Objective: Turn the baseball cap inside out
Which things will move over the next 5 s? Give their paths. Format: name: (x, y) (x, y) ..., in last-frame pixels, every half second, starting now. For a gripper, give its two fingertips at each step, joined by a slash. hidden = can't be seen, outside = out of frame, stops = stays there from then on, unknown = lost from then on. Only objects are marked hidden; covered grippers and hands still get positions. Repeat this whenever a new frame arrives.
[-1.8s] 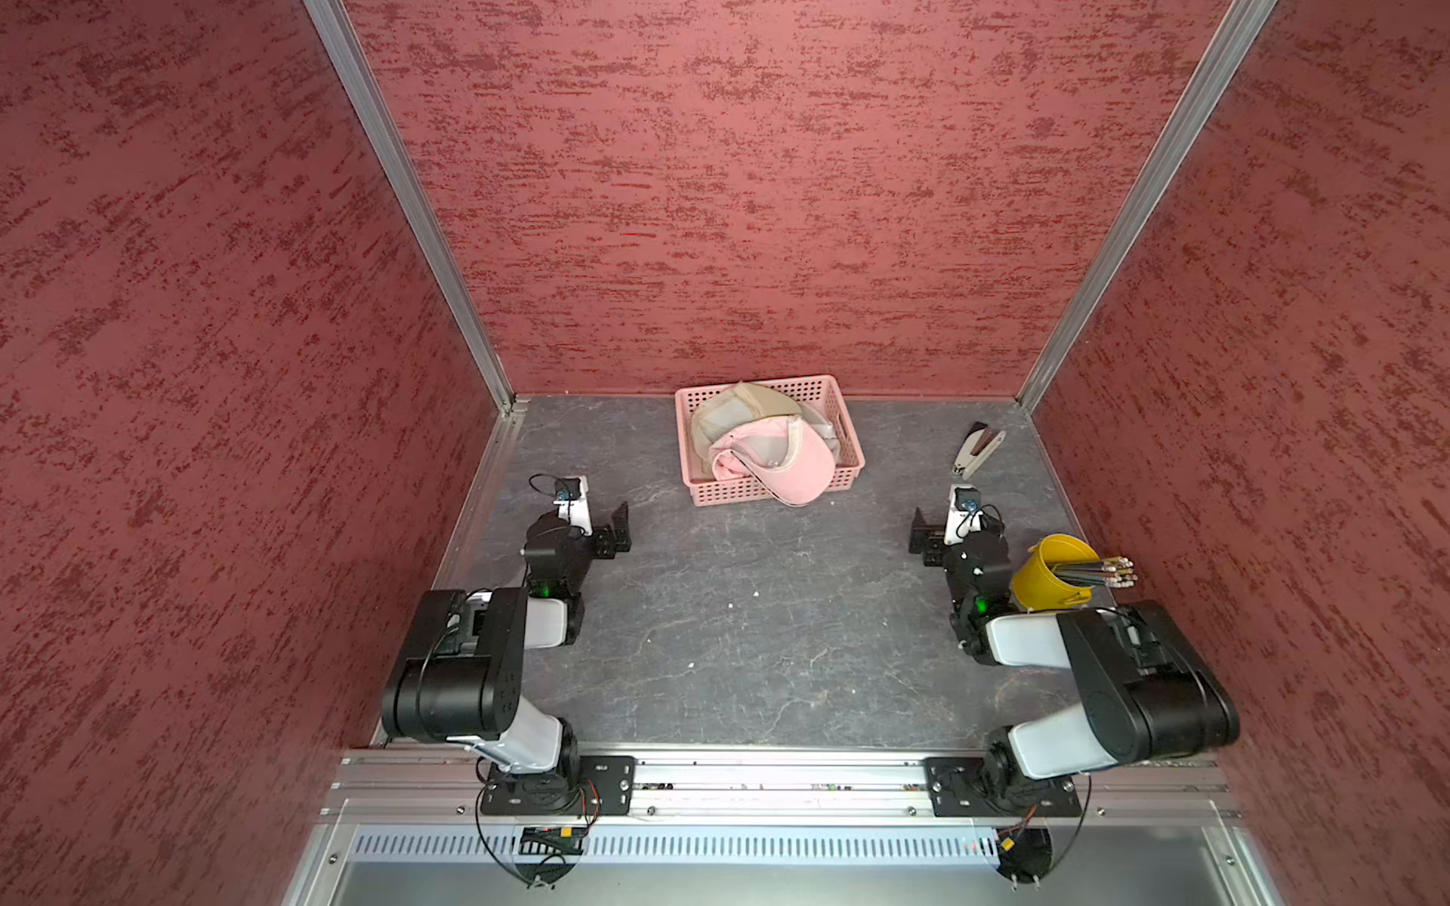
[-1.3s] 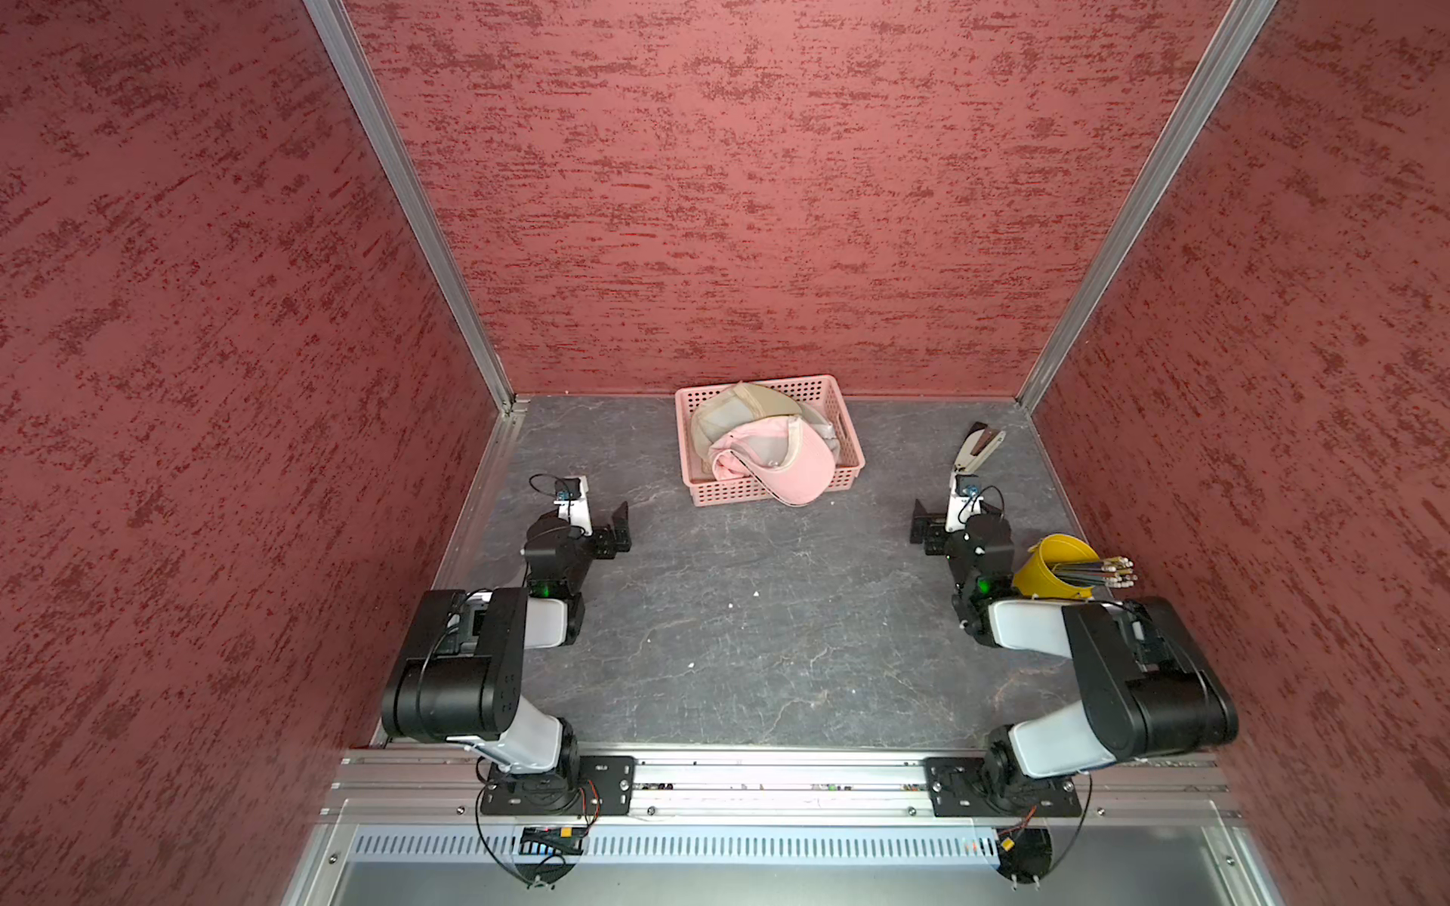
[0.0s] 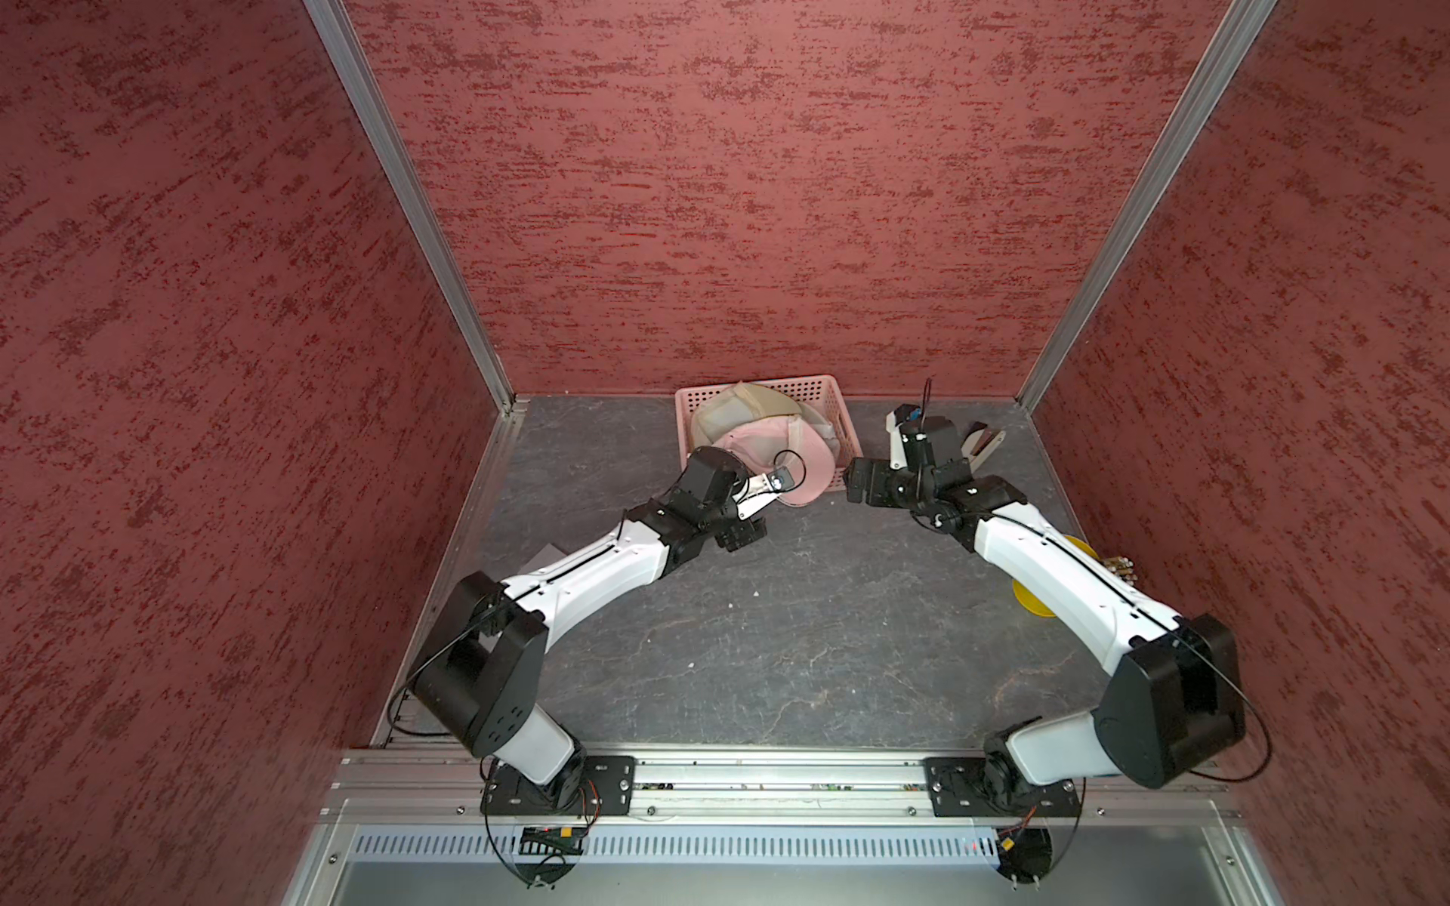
pink baseball cap: (775, 458) (779, 455) (793, 451) (798, 449) (801, 447) (801, 443) (783, 394) (754, 383) (743, 443) (728, 459) (730, 474)
robot's left gripper: (740, 475)/(761, 519) (758, 473)/(762, 510) (793, 463)/(793, 489) (797, 462)/(798, 503) (813, 454)/(812, 487) (813, 472)/(812, 477) (806, 426)/(806, 429) (750, 390)/(753, 393) (719, 450)/(723, 452) (708, 443)/(712, 444) (702, 418)/(705, 418)
robot's right gripper: (844, 475)/(895, 479) (861, 474)/(913, 480) (865, 472)/(917, 480) (885, 462)/(937, 474) (888, 461)/(938, 474) (888, 463)/(939, 475) (888, 464)/(938, 475) (837, 450)/(878, 458) (782, 463)/(805, 472) (766, 478)/(796, 483) (770, 537)/(798, 498)

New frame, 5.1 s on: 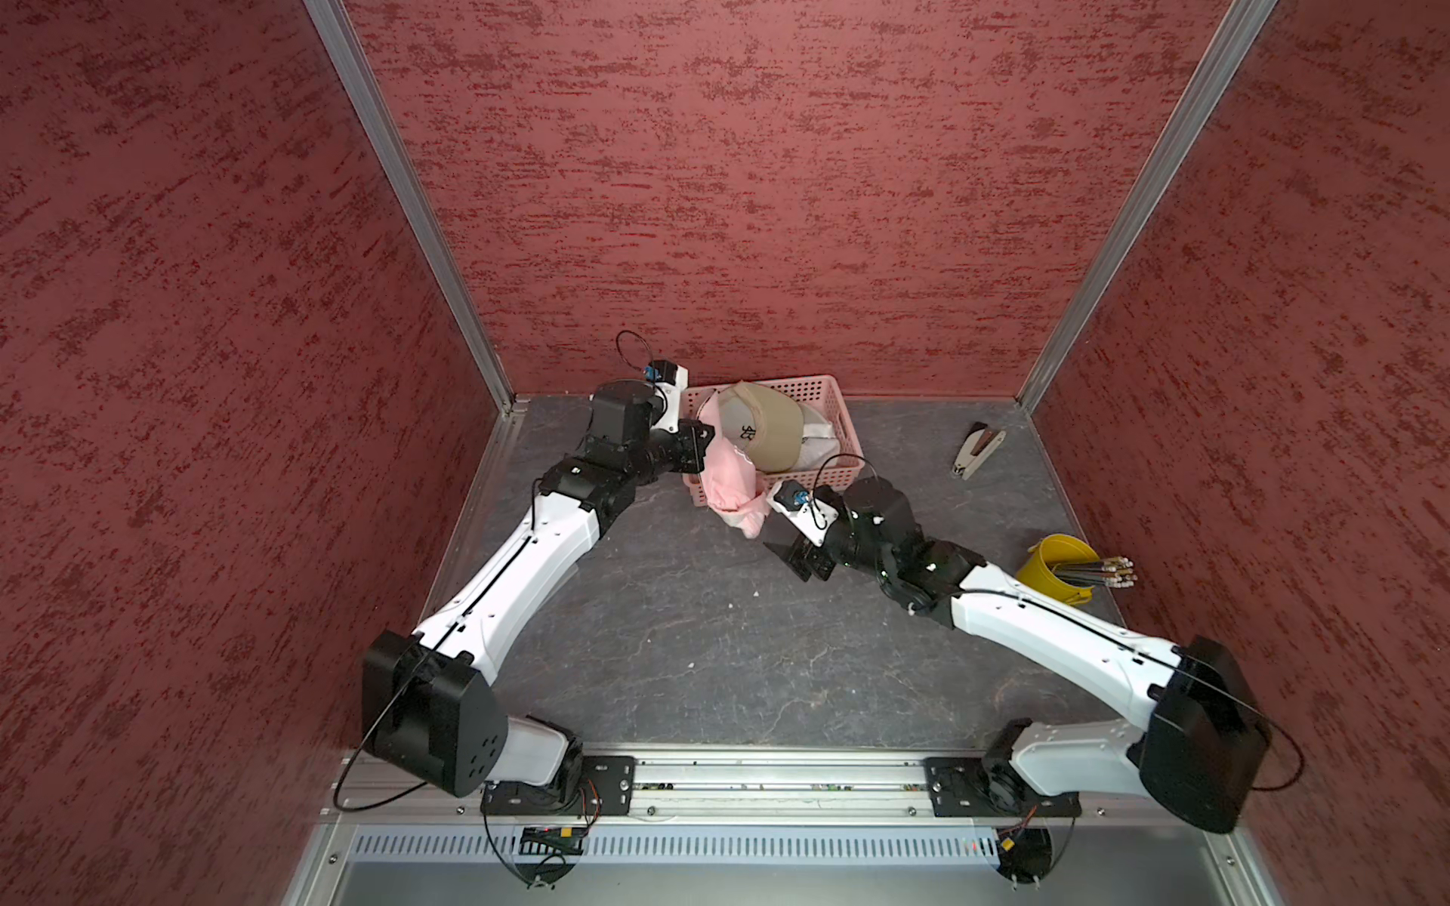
pink baseball cap: (732, 478) (733, 476) (734, 473) (729, 437) (739, 458) (748, 478) (750, 462) (754, 458) (758, 441) (761, 431) (762, 443)
robot's left gripper: (709, 430)/(712, 431) (721, 445)/(724, 445) (694, 437)/(697, 436) (697, 410)/(699, 408) (703, 413)/(705, 413) (718, 429)/(719, 430) (720, 415)/(721, 416) (724, 409)/(725, 410) (717, 390)/(718, 390) (710, 384)/(712, 383) (706, 408)/(709, 405)
robot's right gripper: (765, 545)/(790, 503) (753, 538)/(758, 525) (784, 490)/(786, 489) (765, 508)/(771, 506) (787, 509)/(823, 483) (832, 505)/(858, 506) (798, 516)/(816, 507) (793, 517)/(801, 512) (798, 520)/(799, 520) (807, 527)/(829, 518) (735, 525)/(769, 499)

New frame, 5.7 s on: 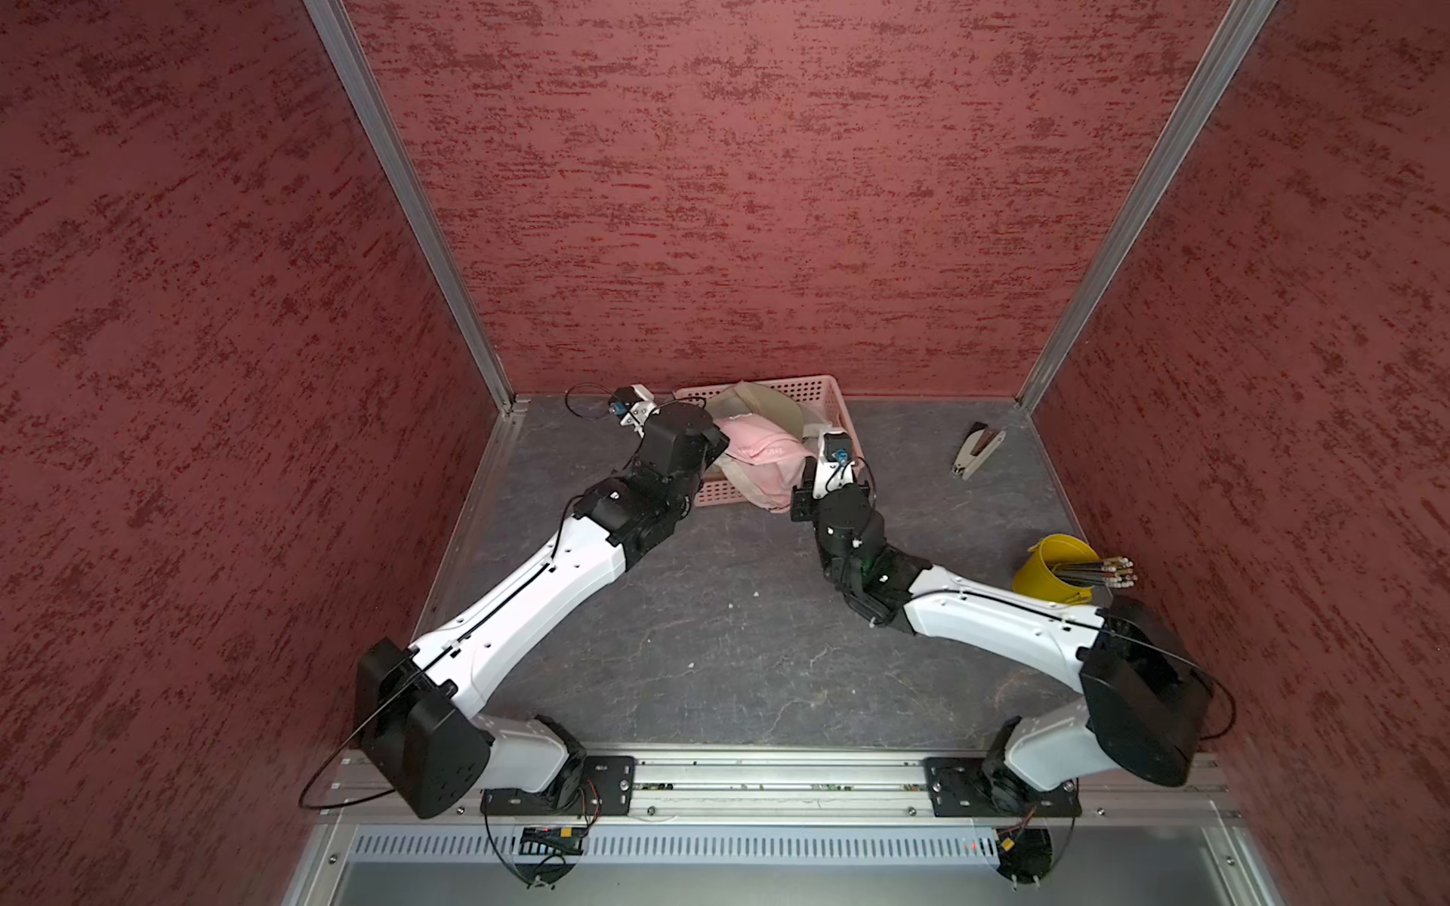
pink baseball cap: (764, 460) (763, 466) (762, 472) (761, 478) (764, 496) (767, 515) (768, 555) (776, 564) (783, 539) (786, 520) (787, 511)
robot's left gripper: (699, 421)/(701, 418) (695, 422)/(698, 419) (701, 422)/(703, 419) (716, 432)/(719, 430) (704, 458)/(722, 445) (685, 456)/(717, 469) (714, 459)/(734, 491) (749, 519)/(750, 522) (739, 508)/(742, 510) (752, 495)/(755, 497) (752, 498)/(755, 500)
robot's right gripper: (810, 454)/(825, 453) (757, 481)/(797, 458) (727, 499)/(762, 471) (731, 477)/(755, 459) (744, 481)/(748, 478) (782, 474)/(786, 470) (779, 511)/(782, 506) (781, 509)/(783, 504) (817, 478)/(857, 444) (797, 490)/(798, 489) (809, 435)/(809, 435)

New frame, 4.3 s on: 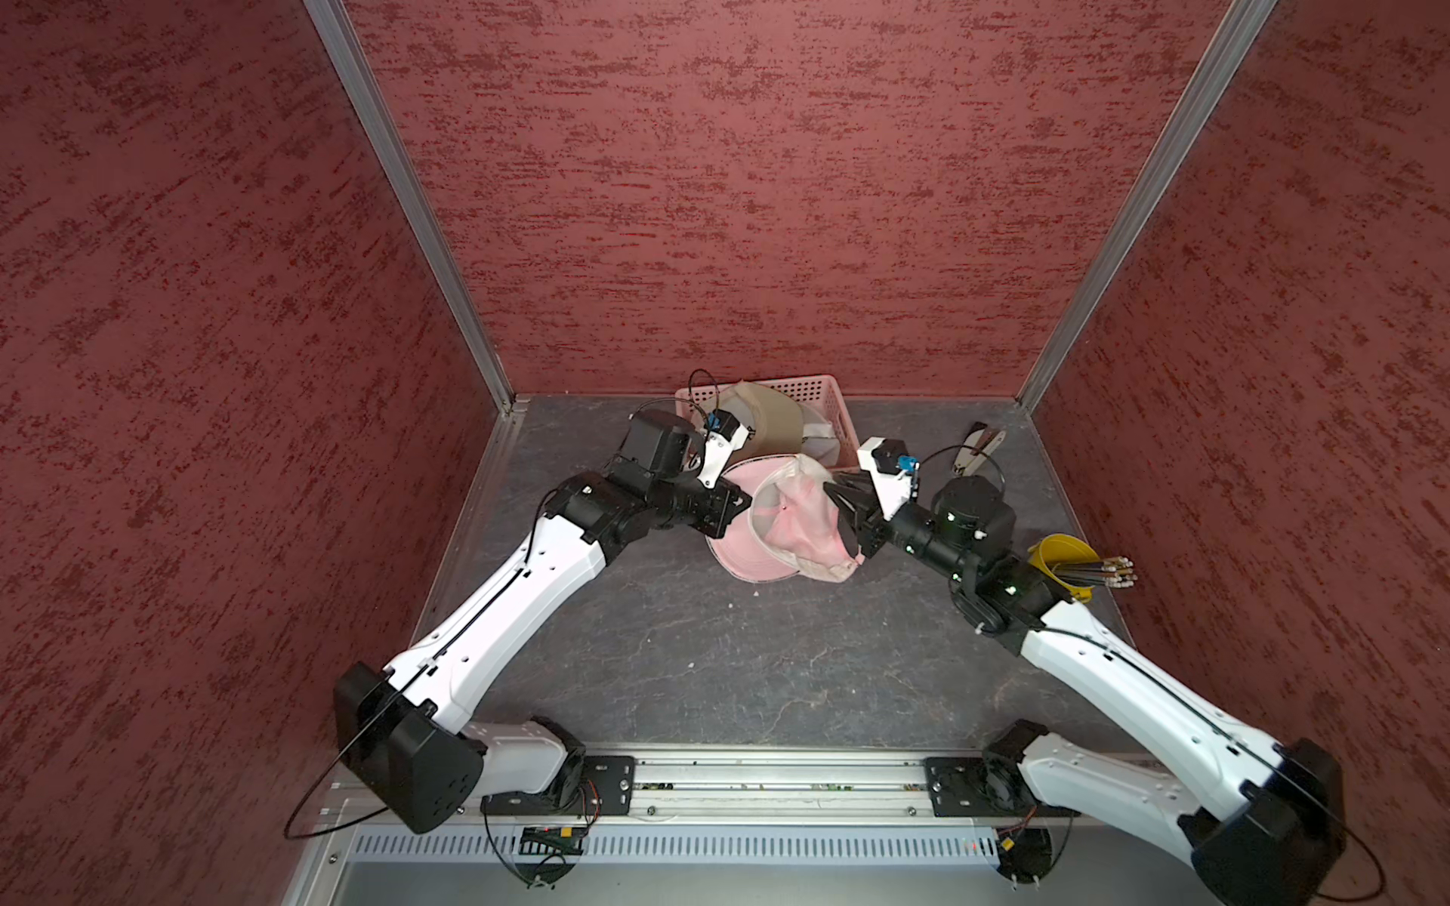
pink baseball cap: (784, 521) (788, 519) (784, 501) (791, 494) (799, 487) (807, 480) (790, 483) (795, 496) (771, 504) (771, 509) (783, 503)
robot's left gripper: (746, 500)/(749, 501) (754, 496)/(757, 498) (744, 490)/(748, 491) (736, 468)/(740, 469) (752, 479)/(756, 480) (765, 475)/(768, 476) (742, 458)/(746, 459) (757, 476)/(760, 477) (731, 484)/(733, 484) (735, 493)/(739, 494) (746, 486)/(750, 487)
robot's right gripper: (822, 487)/(830, 480) (781, 462)/(782, 461) (814, 435)/(827, 437) (804, 475)/(818, 468) (782, 464)/(786, 462) (840, 410)/(842, 410) (827, 467)/(830, 464) (780, 524)/(781, 523) (768, 574)/(768, 574) (783, 522)/(783, 521) (770, 446)/(770, 446)

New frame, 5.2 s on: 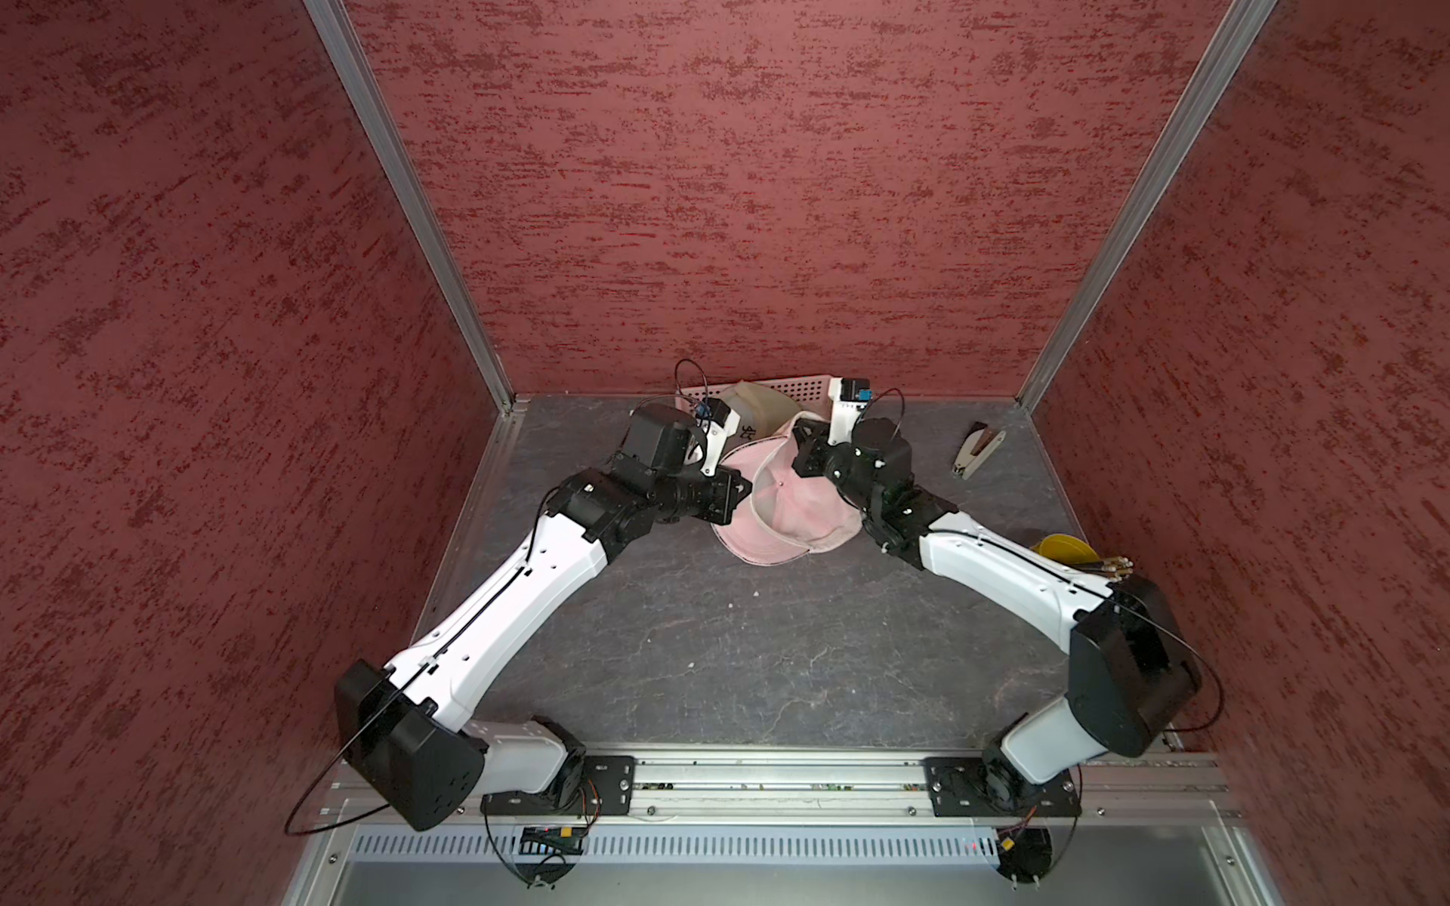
pink baseball cap: (786, 498) (777, 487) (783, 491) (785, 491) (780, 485) (774, 483) (771, 477) (761, 482) (773, 489) (785, 494) (791, 487)
robot's left gripper: (747, 488)/(750, 489) (733, 478)/(737, 479) (735, 474)/(738, 475) (750, 480)/(753, 481) (745, 476)/(749, 476) (737, 480)/(741, 480) (723, 473)/(726, 473) (719, 475)/(723, 476) (732, 481)/(736, 482) (747, 488)/(751, 489) (747, 484)/(750, 485)
robot's right gripper: (796, 422)/(796, 422) (820, 432)/(820, 432) (783, 475)/(783, 474) (766, 430)/(766, 430) (761, 423)/(762, 423) (758, 425)/(758, 425) (796, 414)/(796, 414) (784, 473)/(785, 473) (785, 461)/(787, 460) (772, 432)/(774, 432) (823, 416)/(824, 416)

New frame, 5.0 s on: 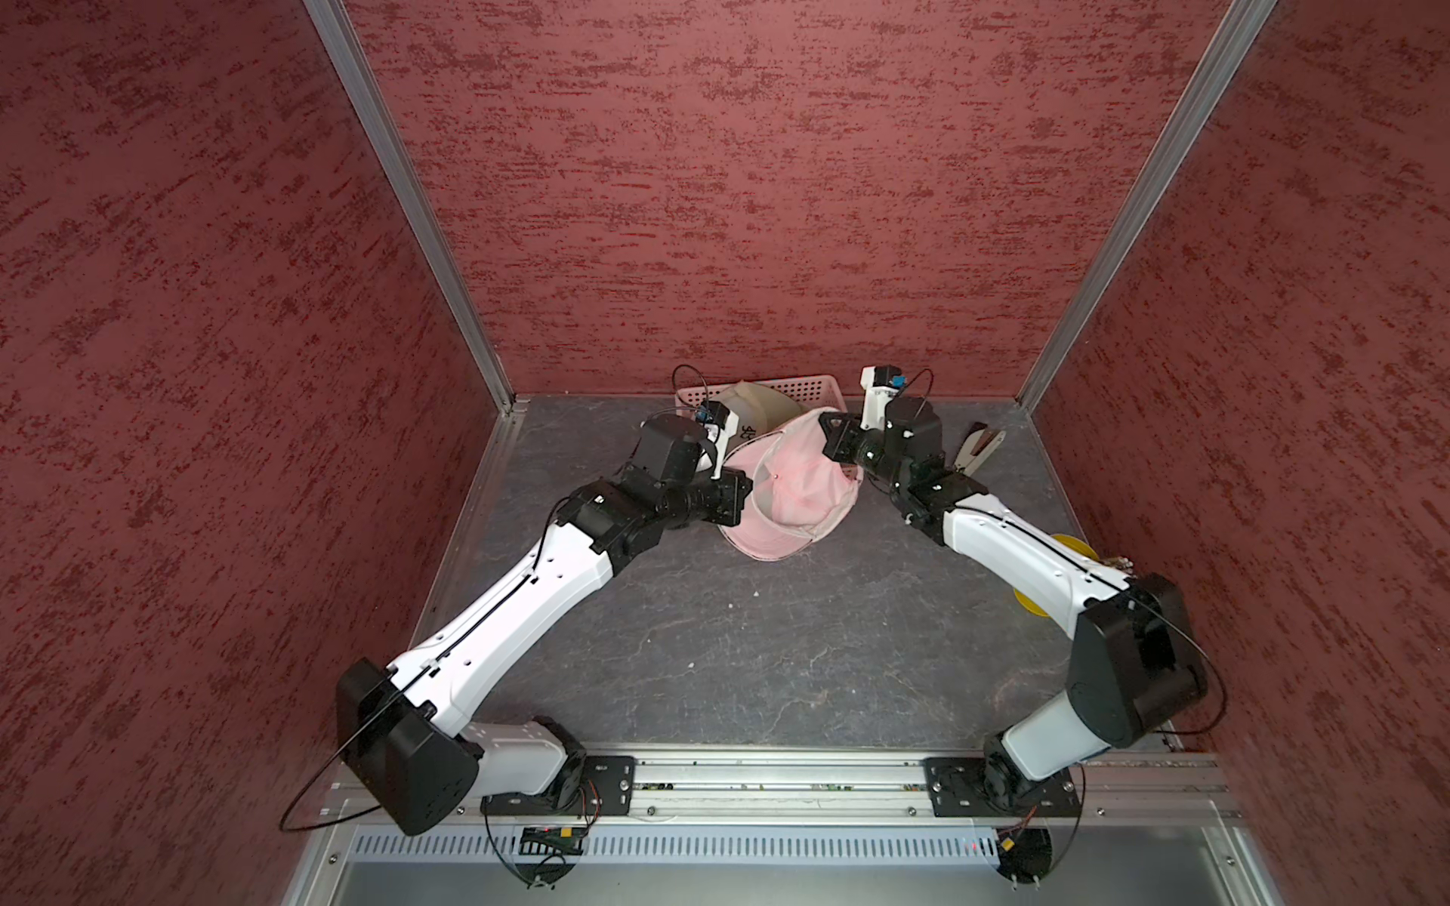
pink baseball cap: (791, 487) (776, 478) (756, 473) (750, 474) (737, 488) (711, 501) (709, 506) (711, 515) (707, 513) (703, 505) (702, 496)
robot's left gripper: (747, 484)/(750, 485) (732, 466)/(735, 466) (713, 461)/(716, 461) (719, 467)/(723, 466) (702, 470)/(716, 467) (684, 470)/(702, 467) (672, 477)/(691, 475) (673, 480)/(689, 479) (654, 483)/(673, 481) (665, 485)/(672, 484) (654, 480)/(659, 479)
robot's right gripper: (823, 416)/(824, 416) (822, 469)/(830, 468) (770, 522)/(788, 502) (716, 546)/(733, 515) (716, 517)/(717, 515) (705, 517)/(707, 515) (703, 519)/(704, 517) (701, 525)/(703, 523) (698, 525)/(700, 522) (686, 521)/(687, 519) (670, 539)/(687, 507)

